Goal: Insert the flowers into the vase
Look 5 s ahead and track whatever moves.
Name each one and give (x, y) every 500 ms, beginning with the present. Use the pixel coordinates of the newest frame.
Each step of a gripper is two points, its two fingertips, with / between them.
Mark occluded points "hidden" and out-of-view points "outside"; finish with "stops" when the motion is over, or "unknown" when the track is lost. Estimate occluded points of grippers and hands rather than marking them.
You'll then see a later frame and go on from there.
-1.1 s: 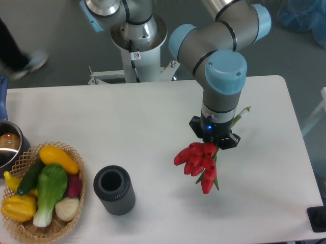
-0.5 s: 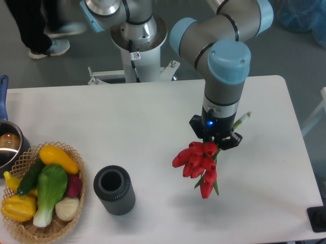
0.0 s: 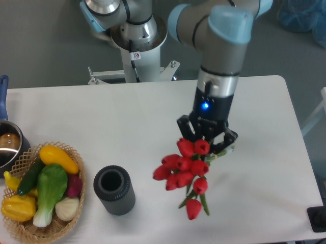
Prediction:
red tulip bouquet: (190, 172) (148, 147) (117, 142) (90, 142) (80, 140) (85, 144) (91, 152) (94, 163) (96, 175) (98, 178) (108, 181)
gripper: (200, 163)/(200, 163) (161, 144)/(161, 144) (139, 141)/(139, 141) (100, 149)/(100, 149) (90, 146)/(90, 145) (96, 149)/(95, 148) (101, 155)/(99, 153) (104, 166)/(100, 160) (105, 177)/(100, 170) (109, 179)/(99, 165) (130, 182)/(107, 154)

